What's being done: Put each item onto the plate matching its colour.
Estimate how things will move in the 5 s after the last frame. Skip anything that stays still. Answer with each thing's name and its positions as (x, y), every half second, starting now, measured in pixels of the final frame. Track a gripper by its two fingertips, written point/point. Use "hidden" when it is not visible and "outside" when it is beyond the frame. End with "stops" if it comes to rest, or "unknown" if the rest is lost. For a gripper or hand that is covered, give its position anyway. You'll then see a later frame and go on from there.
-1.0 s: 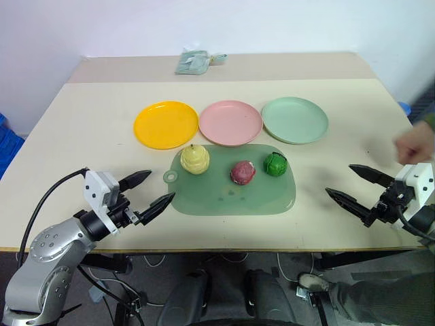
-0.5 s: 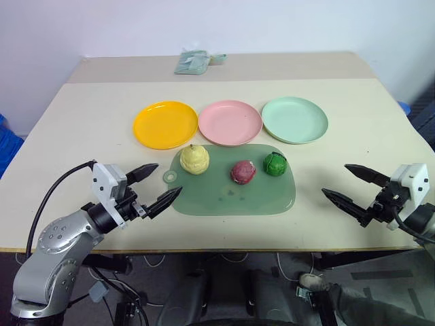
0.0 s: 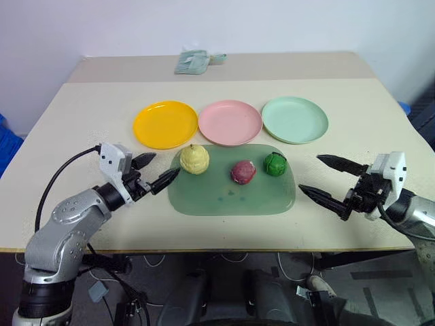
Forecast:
pale yellow pear: (194, 160) (194, 160) (198, 159) (190, 141) (172, 116) (172, 119) (172, 119) (172, 119) (172, 119) (172, 119) (165, 121)
red-purple toy vegetable: (243, 172) (243, 172) (247, 172) (247, 172) (247, 172) (246, 172) (246, 171) (247, 173) (237, 150) (228, 127) (218, 128)
left gripper: (156, 153)/(180, 168) (177, 156)/(200, 169) (184, 140)/(208, 153) (180, 129)/(200, 135) (161, 107)/(181, 106) (180, 119)/(197, 121) (217, 140)/(232, 154) (245, 160)/(257, 184) (239, 139)/(251, 153) (232, 118)/(245, 122) (181, 156)/(195, 177)
right gripper: (316, 156)/(298, 185) (300, 152)/(285, 184) (301, 151)/(286, 183) (301, 151)/(285, 183) (297, 147)/(279, 178) (297, 148)/(278, 179) (312, 167)/(291, 195) (325, 180)/(300, 208) (314, 168)/(290, 196) (304, 157)/(279, 184) (298, 151)/(276, 171)

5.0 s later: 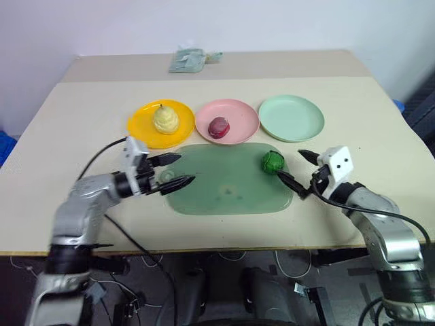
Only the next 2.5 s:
green toy cabbage: (273, 162) (266, 164) (260, 151) (279, 96) (283, 116) (283, 123)
left gripper: (181, 156)/(195, 177) (175, 169)/(190, 198) (173, 164)/(191, 190) (167, 162)/(189, 186) (152, 162)/(178, 180) (147, 163)/(174, 179)
right gripper: (298, 151)/(276, 171) (267, 154)/(260, 163) (262, 141)/(256, 150) (286, 79)/(274, 90) (302, 87)/(281, 104) (306, 113)/(285, 135)

